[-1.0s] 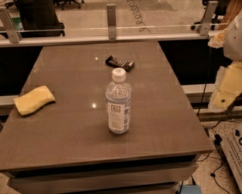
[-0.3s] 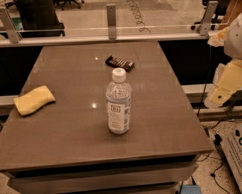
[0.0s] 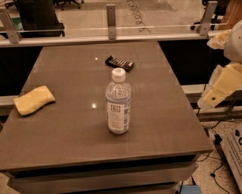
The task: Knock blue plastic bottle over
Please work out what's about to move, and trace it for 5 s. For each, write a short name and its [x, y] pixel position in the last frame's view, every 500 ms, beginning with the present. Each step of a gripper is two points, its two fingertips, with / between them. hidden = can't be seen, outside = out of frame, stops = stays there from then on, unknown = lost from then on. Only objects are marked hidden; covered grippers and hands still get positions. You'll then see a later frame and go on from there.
clear plastic water bottle: [119, 104] [119, 104] [119, 104] [119, 104] [119, 104] [119, 104] [119, 104] [116, 101] [107, 92] [97, 87] [95, 92]
robot gripper: [200, 105]/[208, 44] [181, 114]/[192, 54] [170, 119]/[183, 58] [163, 122]/[178, 61] [156, 124]/[172, 63] [142, 122]/[161, 65] [127, 120]/[149, 68] [116, 112]/[139, 65] [110, 91]/[132, 51] [107, 80]/[131, 42] [119, 84]/[141, 44]

